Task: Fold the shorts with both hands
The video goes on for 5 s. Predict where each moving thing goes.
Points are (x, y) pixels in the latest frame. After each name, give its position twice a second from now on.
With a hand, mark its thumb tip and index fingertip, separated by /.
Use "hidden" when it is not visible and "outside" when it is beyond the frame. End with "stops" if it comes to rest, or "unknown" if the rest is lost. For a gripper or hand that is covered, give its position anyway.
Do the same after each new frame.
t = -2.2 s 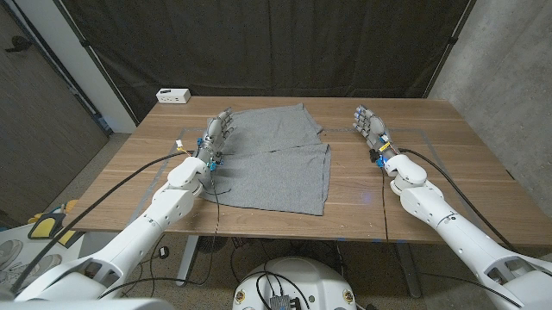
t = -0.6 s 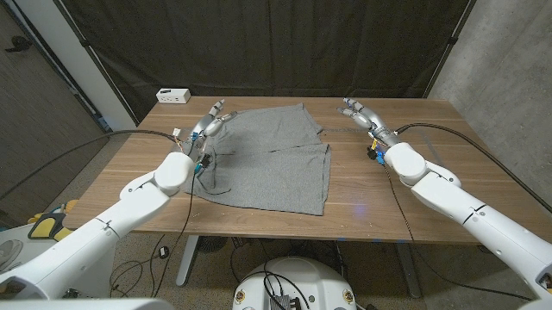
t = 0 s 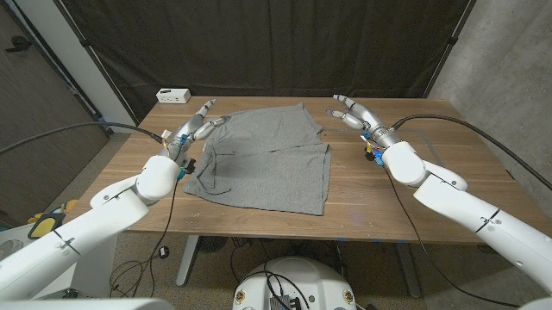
left robot hand: (229, 118)/(215, 100) (225, 124)/(210, 103) (222, 133)/(205, 110) (220, 146)/(204, 122) (217, 159)/(202, 134) (213, 172)/(199, 145) (209, 180)/(198, 152) (206, 189)/(197, 158) (201, 193)/(196, 160) (195, 195)/(193, 161) (189, 195)/(190, 162)
right robot hand: (328, 112)/(334, 96) (322, 119)/(327, 100) (317, 130)/(322, 108) (312, 143)/(317, 120) (308, 155)/(312, 132) (305, 167)/(308, 145) (304, 178)/(307, 155) (304, 189)/(306, 164) (303, 198)/(305, 172) (304, 207)/(304, 180) (305, 211)/(304, 186)

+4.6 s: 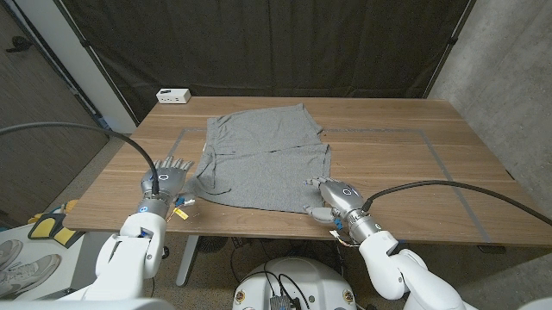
grey shorts: (265, 161) (265, 161) (265, 161) (265, 161) (265, 161) (266, 161) (266, 161) (264, 158) (260, 153) (258, 149) (256, 147)
left robot hand: (194, 195)/(192, 161) (188, 195)/(190, 162) (188, 195)/(191, 165) (190, 194)/(195, 168) (197, 188)/(200, 171) (201, 183)/(202, 172) (201, 180)/(202, 171) (196, 172)/(198, 163) (189, 166)/(190, 157) (182, 161)/(183, 151) (177, 155)/(176, 144)
right robot hand: (304, 208)/(304, 181) (305, 212)/(304, 187) (308, 215)/(305, 191) (310, 216)/(306, 194) (312, 213)/(309, 200) (314, 209)/(311, 202) (315, 203)/(311, 196) (320, 188)/(316, 181) (324, 175)/(321, 168) (321, 161)/(317, 153) (316, 146)/(311, 138)

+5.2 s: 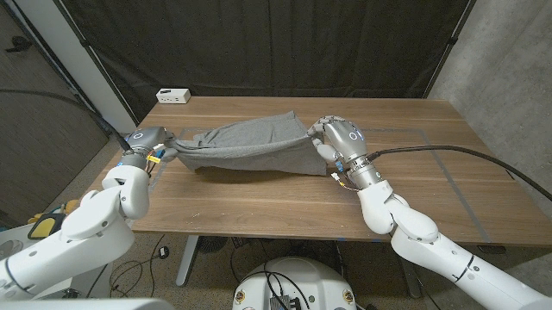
grey shorts: (255, 146) (254, 144) (253, 140) (252, 137) (251, 135) (249, 132) (248, 132) (245, 132) (242, 134) (240, 135) (238, 137)
left robot hand: (176, 152)/(174, 140) (176, 140)/(174, 130) (177, 133)/(173, 123) (176, 127)/(173, 117) (176, 123)/(173, 114) (175, 122)/(172, 114) (174, 123)/(171, 115) (173, 125)/(170, 117) (172, 128)/(166, 119) (171, 130)/(160, 121) (171, 133)/(155, 123)
right robot hand: (314, 140)/(309, 133) (308, 121)/(303, 115) (304, 108)/(299, 103) (299, 101)/(294, 96) (294, 96)/(289, 91) (292, 92)/(287, 89) (289, 94)/(284, 89) (288, 98)/(284, 93) (289, 103)/(284, 98) (289, 107)/(285, 103) (290, 112)/(285, 108)

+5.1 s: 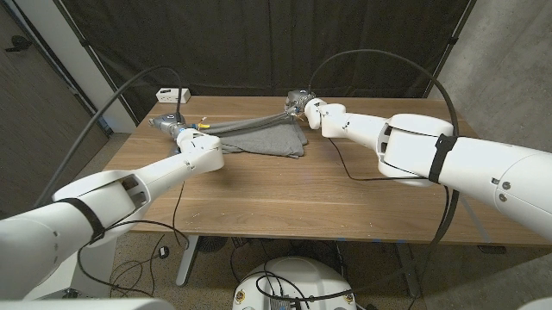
left robot hand: (171, 133)/(154, 123) (169, 133)/(141, 120) (167, 131)/(132, 117) (167, 130)/(132, 118) (168, 129)/(133, 121) (181, 129)/(150, 120) (197, 129)/(170, 117) (210, 129)/(188, 116) (213, 137)/(192, 121) (210, 144)/(193, 125) (206, 149)/(193, 129)
right robot hand: (290, 113)/(285, 108) (289, 111)/(285, 106) (287, 103)/(284, 97) (290, 103)/(288, 97) (294, 105)/(293, 99) (286, 111)/(285, 103) (274, 117)/(273, 106) (264, 124)/(262, 111) (261, 134)/(260, 121) (260, 142)/(260, 129) (261, 148)/(261, 136)

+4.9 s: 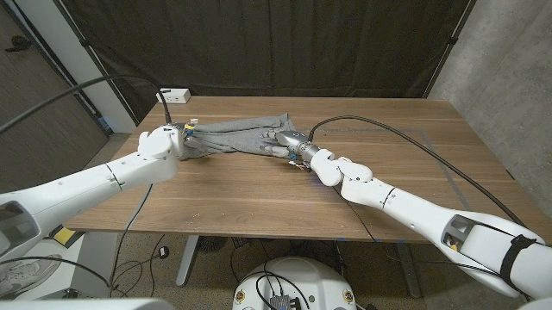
left robot hand: (207, 148)/(193, 128) (202, 152)/(191, 131) (198, 149)/(191, 132) (199, 144)/(191, 128) (199, 138)/(191, 125) (202, 134)/(194, 121) (202, 138)/(195, 123) (199, 143)/(186, 127) (196, 144)/(183, 128) stops
right robot hand: (260, 147)/(260, 135) (263, 150)/(263, 140) (266, 152)/(266, 143) stops

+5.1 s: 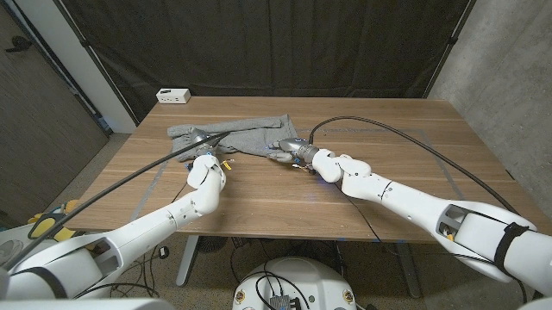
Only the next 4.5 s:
grey shorts: (235, 138) (235, 137) (235, 137) (236, 136) (240, 135) (245, 133) (250, 130) (254, 129) (258, 128) (261, 127)
left robot hand: (193, 146)/(190, 130) (195, 140)/(195, 124) (196, 132)/(200, 117) (201, 127)/(206, 112) (209, 123)/(215, 108) (217, 114)/(221, 99) (227, 105)/(233, 91) (237, 98)/(242, 86) (247, 96)/(253, 84) (257, 94)/(264, 83)

